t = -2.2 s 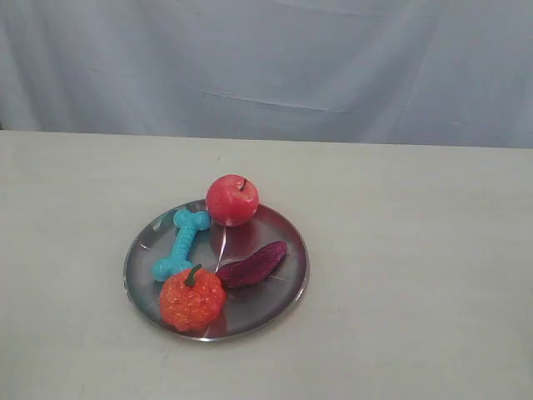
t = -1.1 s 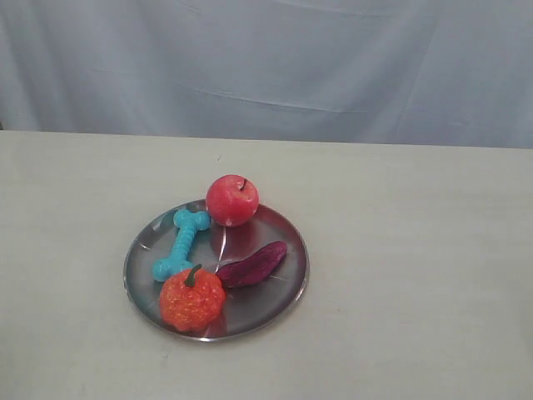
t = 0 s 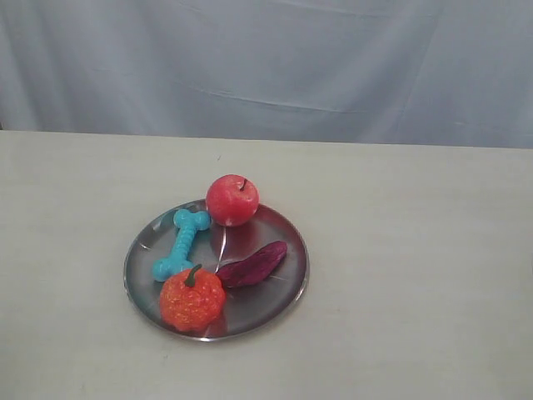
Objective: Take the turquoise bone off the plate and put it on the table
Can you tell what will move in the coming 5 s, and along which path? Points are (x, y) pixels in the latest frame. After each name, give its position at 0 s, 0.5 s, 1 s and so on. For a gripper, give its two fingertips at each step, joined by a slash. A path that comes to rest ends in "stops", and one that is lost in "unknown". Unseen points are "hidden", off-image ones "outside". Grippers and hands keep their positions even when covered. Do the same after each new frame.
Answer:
turquoise toy bone: (182, 245) (182, 245) (182, 245) (182, 245) (182, 245) (182, 245) (182, 245) (182, 245) hidden hidden (213, 150)
red apple: (232, 200) (232, 200) (232, 200) (232, 200) (232, 200) (232, 200) (232, 200) (233, 200) (231, 199) (222, 200) (216, 201)
robot's right gripper: outside (435, 208)/(435, 208) (238, 199)/(238, 199) (170, 212)/(170, 212) (159, 241)/(159, 241) (162, 235)/(163, 235) (135, 237)/(189, 231) (155, 243)/(203, 236) (167, 247)/(189, 245) (148, 201)/(173, 200) (193, 153)/(222, 146)

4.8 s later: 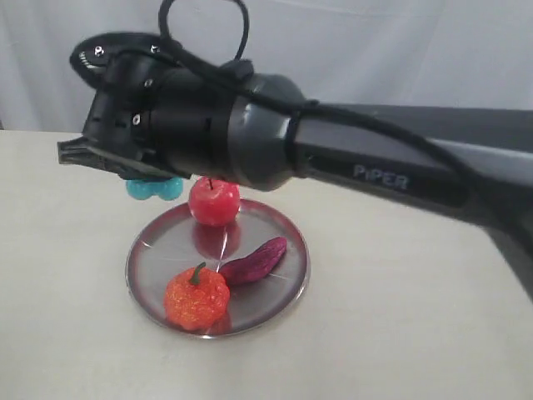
turquoise toy bone: (163, 155) (286, 143) (367, 231) (351, 253) (344, 262) (345, 265) stops
robot's right gripper: (141, 160)/(170, 158) (264, 153)/(293, 145) (353, 222)/(380, 221) (335, 251)/(358, 249) (333, 260)/(354, 258) (333, 266)/(355, 264) (323, 268)/(367, 265) (393, 169)/(456, 164) outside outside outside

